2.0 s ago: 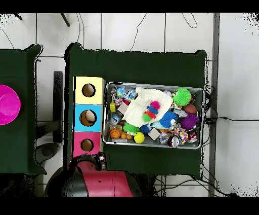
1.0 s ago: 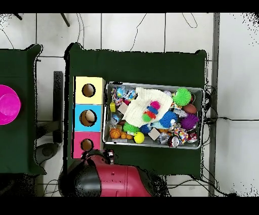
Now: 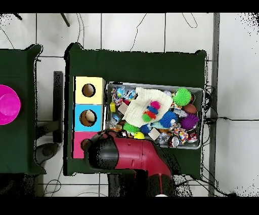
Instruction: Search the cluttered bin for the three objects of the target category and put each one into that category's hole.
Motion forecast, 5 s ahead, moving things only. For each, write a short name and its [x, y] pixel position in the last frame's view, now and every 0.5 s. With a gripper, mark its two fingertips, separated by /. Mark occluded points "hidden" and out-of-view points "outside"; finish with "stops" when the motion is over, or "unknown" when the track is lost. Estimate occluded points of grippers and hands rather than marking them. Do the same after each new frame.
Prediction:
yellow block: [113, 107] [113, 107] [113, 107] hidden hidden [113, 107] [113, 107] [113, 107] hidden [114, 100] [115, 101]
gripper: [112, 131]/[121, 130] [116, 121]/[125, 120] [120, 111]/[130, 110] [119, 102]/[128, 100] [119, 100]/[127, 99] [118, 106]/[126, 104] [117, 108]/[124, 106] [114, 102]/[121, 101] [113, 98]/[121, 97] [115, 95]/[123, 93] [118, 96]/[125, 94]

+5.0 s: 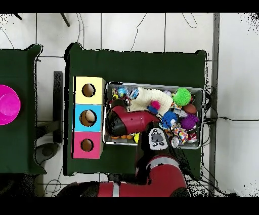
yellow block: [115, 101] [113, 104] [113, 104] [113, 104] hidden [112, 106] [112, 109] [113, 110] stops
gripper: [117, 96]/[124, 94] [122, 96]/[130, 94] [128, 95]/[135, 94] [120, 93]/[128, 91] [112, 95]/[120, 93] [112, 100]/[120, 98] [114, 105]/[121, 102] [116, 108]/[123, 106] [119, 106]/[127, 104] [121, 103]/[128, 102] [124, 102]/[124, 102]

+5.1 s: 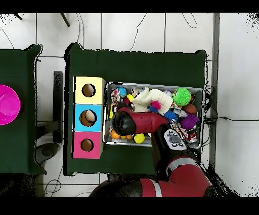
crumpled polka-dot paper: [116, 96] [113, 94] [112, 91] [109, 88] [99, 87] [87, 85] [84, 80] [87, 81] [92, 84] [93, 88] [87, 90]
gripper: [124, 102]/[124, 102] [120, 101]/[120, 101] [121, 99]/[121, 99] [119, 97]/[119, 97] [108, 96]/[108, 96] [96, 96]/[96, 96] [93, 89]/[93, 89] [96, 87]/[96, 87] [100, 90]/[100, 90] [100, 91]/[100, 91] [95, 94]/[95, 94]

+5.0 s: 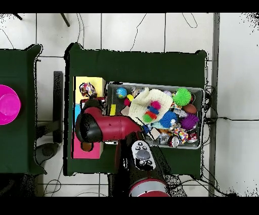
gripper: [95, 94]/[95, 94] [91, 94]/[91, 94] [91, 93]/[91, 93] [92, 93]/[92, 93] [94, 92]/[94, 92] [94, 89]/[94, 89] [95, 88]/[95, 88] [96, 88]/[96, 88] [95, 87]/[96, 88] [93, 87]/[96, 88] [91, 90]/[95, 90]

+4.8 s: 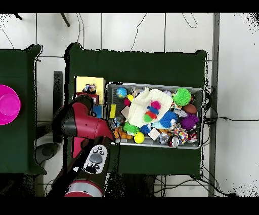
gripper: [92, 88]/[96, 88] [95, 91]/[95, 91] [95, 91]/[95, 91] [94, 92]/[94, 92] [89, 90]/[95, 91] [89, 90]/[95, 91] [94, 92]/[94, 92] stops

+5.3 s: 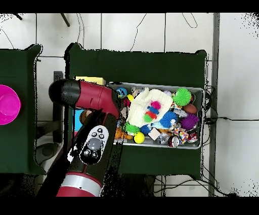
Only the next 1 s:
gripper: [94, 93]/[94, 93] [90, 93]/[90, 93] [88, 92]/[88, 92]

